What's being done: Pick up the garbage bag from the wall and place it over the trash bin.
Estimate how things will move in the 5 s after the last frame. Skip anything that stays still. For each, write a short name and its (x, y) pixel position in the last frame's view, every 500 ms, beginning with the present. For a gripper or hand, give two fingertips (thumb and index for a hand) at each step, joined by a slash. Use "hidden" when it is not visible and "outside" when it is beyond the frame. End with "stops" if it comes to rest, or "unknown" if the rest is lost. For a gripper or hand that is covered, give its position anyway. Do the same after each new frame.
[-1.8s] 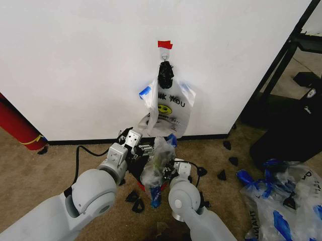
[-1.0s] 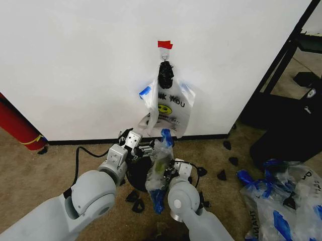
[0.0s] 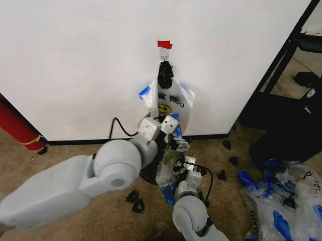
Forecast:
clear smiley plastic bag with blue handles: (170, 160) (172, 161) (173, 161) (176, 158) (174, 156) (174, 156) (175, 156) (178, 156) (178, 155) (177, 155) (175, 155)
round black and red trash bin: (160, 161) (165, 162) (166, 162) (167, 161) (167, 161) (170, 161) (173, 159) (176, 158) stops
hand on the left: (176, 153)/(190, 142) (178, 156)/(188, 148) (179, 155)/(186, 150) (169, 150)/(173, 146) (155, 142)/(159, 137) (153, 142)/(159, 133) (158, 150)/(168, 138) (164, 160)/(170, 153) (162, 162)/(166, 157) (153, 158)/(155, 153) (144, 155)/(146, 150)
hand on the right: (175, 169)/(180, 161) (178, 170)/(183, 162) (179, 171)/(184, 163) (181, 170)/(187, 162) (184, 172)/(189, 164) (187, 172)/(193, 164) (189, 171)/(194, 164) (191, 169)/(196, 162) (192, 168)/(198, 161) (193, 167)/(199, 160) (196, 169)/(201, 162)
robot's left gripper: (171, 125)/(190, 138) (176, 134)/(187, 141) (179, 139)/(183, 141) (177, 140)/(177, 140) (158, 128)/(158, 128) (158, 129)/(160, 130) (162, 136)/(176, 145) (161, 148)/(173, 156) (163, 153)/(166, 156) (160, 150)/(160, 150) (144, 147)/(144, 147)
robot's right gripper: (183, 156)/(182, 156) (186, 157)/(186, 156) (187, 157)/(187, 157) (189, 157)/(189, 157) (189, 158)/(189, 158) (193, 159)/(193, 159) (197, 158)/(197, 158) stops

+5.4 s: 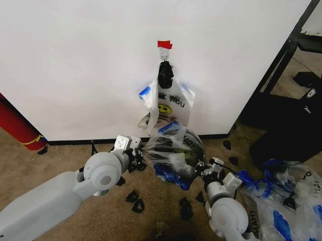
clear smiley plastic bag with blue handles: (175, 155) (175, 154) (176, 153) (177, 153) (178, 153) (178, 153) (179, 152) (182, 151) (183, 151) (184, 152) (185, 155)
round black and red trash bin: (179, 156) (179, 155) (181, 154) (182, 154) (183, 153) (183, 153) (183, 152) (185, 152) (186, 152) (187, 152) (187, 155)
hand on the left: (142, 155)/(144, 149) (142, 153)/(144, 148) (142, 160)/(149, 154) (161, 186)/(174, 185) (172, 187)/(183, 188) (171, 182)/(178, 184) (170, 182)/(174, 182) (169, 183)/(173, 183) (168, 181)/(171, 181) (164, 185)/(170, 183) (158, 179)/(167, 174)
hand on the right: (196, 169)/(201, 163) (196, 168)/(201, 162) (198, 167)/(203, 162) (199, 167)/(204, 161) (201, 167)/(206, 162) (200, 167)/(205, 161) (201, 166)/(206, 160) (203, 165)/(208, 160) (205, 165)/(210, 160) (205, 166)/(210, 161) (205, 168)/(210, 162)
robot's left gripper: (141, 150)/(141, 150) (141, 149)/(144, 150) (130, 141)/(146, 146) (164, 161)/(181, 182) (171, 166)/(186, 184) (174, 171)/(180, 178) (175, 176)/(175, 176) (174, 182)/(174, 182) (171, 180)/(171, 180) (165, 178)/(168, 182) (153, 161)/(167, 174)
robot's right gripper: (199, 157)/(198, 157) (199, 156)/(198, 156) (201, 156)/(201, 156) (202, 157)/(202, 157) (203, 157)/(203, 157) (202, 156)/(202, 156) (202, 156)/(202, 156) (204, 157)/(204, 157) (206, 157)/(206, 156) stops

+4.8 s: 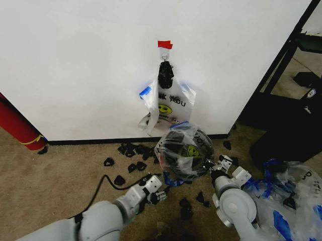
clear smiley plastic bag with blue handles: (184, 153) (186, 158) (184, 158) (183, 158) (181, 158) (181, 159) (181, 160) (181, 161) (177, 162) (183, 159) (189, 155)
round black and red trash bin: (186, 153) (188, 158) (186, 160) (184, 161) (183, 162) (183, 162) (182, 161) (182, 162) (179, 162) (185, 159) (190, 155)
hand on the left: (160, 191)/(170, 188) (153, 162)/(164, 153) (158, 137)/(167, 129) (161, 130)/(170, 124) (163, 135)/(170, 129) (163, 136)/(168, 131) (162, 138)/(167, 133) (162, 139)/(168, 134) (163, 137)/(171, 130) (160, 146)/(169, 138) (167, 160)/(175, 152)
hand on the right: (204, 166)/(209, 161) (207, 171)/(212, 164) (206, 172)/(210, 164) (205, 172)/(209, 164) (204, 172)/(208, 164) (203, 172)/(207, 164) (203, 172)/(207, 164) (203, 173)/(207, 164) (200, 174)/(204, 165) (204, 171)/(208, 163) (206, 168)/(211, 160)
robot's left gripper: (161, 176)/(170, 186) (148, 137)/(168, 148) (151, 121)/(166, 120) (163, 124)/(170, 124) (170, 130)/(170, 130) (169, 129)/(169, 129) (168, 133)/(168, 133) (167, 135)/(167, 135) (161, 128)/(170, 130) (149, 123)/(164, 126) (174, 154)/(178, 156)
robot's right gripper: (206, 157)/(206, 157) (209, 157)/(209, 157) (206, 156)/(205, 155) (206, 156)/(205, 156) (204, 155)/(204, 155) (204, 155)/(204, 155) (204, 155)/(204, 155) (203, 155)/(203, 155) (200, 157)/(200, 157) (205, 158)/(205, 158) (212, 152)/(212, 152)

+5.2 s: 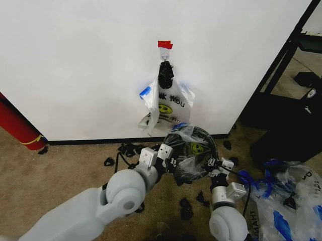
clear smiley plastic bag with blue handles: (190, 153) (189, 152) (188, 151) (188, 151) (187, 150) (186, 150) (184, 150) (186, 150) (188, 150) stops
hand on the left: (173, 165)/(180, 159) (187, 164)/(193, 159) (186, 162)/(193, 157) (186, 161)/(193, 156) (187, 160)/(194, 155) (188, 159)/(195, 153) (189, 157)/(196, 152) (186, 158)/(193, 152) (185, 156)/(192, 150) (186, 153)/(193, 148) (187, 151)/(194, 145)
robot's left gripper: (177, 156)/(177, 156) (190, 157)/(190, 157) (189, 155)/(189, 155) (186, 154)/(186, 154) (186, 153)/(186, 153) (189, 154)/(189, 154) (191, 154)/(191, 154) (186, 152)/(186, 152) (191, 149)/(191, 149) (191, 138)/(191, 138) (189, 138)/(189, 138)

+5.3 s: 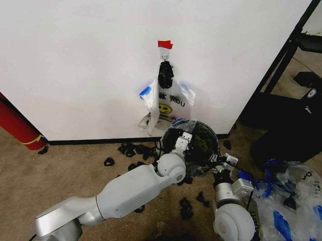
clear smiley plastic bag with blue handles: (190, 149) (190, 149) (189, 149) (190, 149) (191, 149) (188, 152) (188, 153) (189, 153) (193, 154) stops
hand on the left: (188, 150)/(194, 144) (189, 152)/(195, 146) (184, 146)/(191, 140) (190, 146)/(196, 139) (190, 147)/(196, 141) (190, 148)/(196, 142) (189, 149)/(196, 143) (193, 154)/(200, 148) (182, 157)/(190, 149) (163, 161)/(174, 154) (159, 164)/(164, 153)
hand on the right: (209, 162)/(214, 155) (210, 162)/(215, 154) (209, 162)/(214, 154) (210, 162)/(215, 154) (210, 162)/(215, 154) (207, 164)/(212, 157) (207, 164)/(212, 157) (207, 165)/(211, 158) (209, 167)/(214, 160) (208, 169)/(213, 163) (207, 170)/(212, 164)
robot's left gripper: (188, 140)/(188, 140) (190, 143)/(190, 143) (185, 129)/(185, 129) (193, 130)/(193, 130) (192, 134)/(192, 134) (190, 137)/(190, 137) (187, 139)/(188, 139) (197, 141)/(197, 141) (185, 143)/(191, 145) (152, 138)/(168, 140) (153, 145)/(173, 155)
robot's right gripper: (213, 146)/(213, 146) (214, 146)/(214, 146) (214, 146)/(214, 146) (215, 147)/(214, 147) (215, 146)/(214, 146) (211, 149)/(211, 149) (211, 148)/(211, 148) (211, 150)/(211, 150) (213, 153)/(213, 153) (213, 157)/(213, 157) (211, 158)/(211, 158)

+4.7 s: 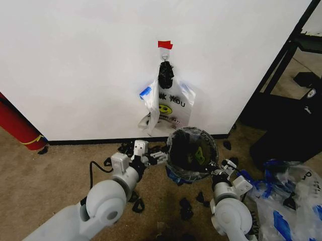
hand on the left: (155, 163)/(168, 156) (162, 165)/(162, 152) (169, 167)/(156, 148) (169, 165)/(151, 146) (167, 163)/(146, 145) (166, 160)/(141, 144) (163, 158)/(140, 143) (161, 160)/(141, 144) (156, 162)/(138, 146) (147, 151)/(154, 136) (155, 154)/(165, 144)
robot's left gripper: (149, 142)/(168, 145) (159, 146)/(177, 158) (156, 145)/(172, 158) (153, 143)/(169, 155) (148, 140)/(165, 151) (147, 139)/(165, 149) (144, 139)/(162, 149) (143, 142)/(160, 150) (141, 147)/(157, 155) (136, 130)/(155, 133) (146, 136)/(164, 140)

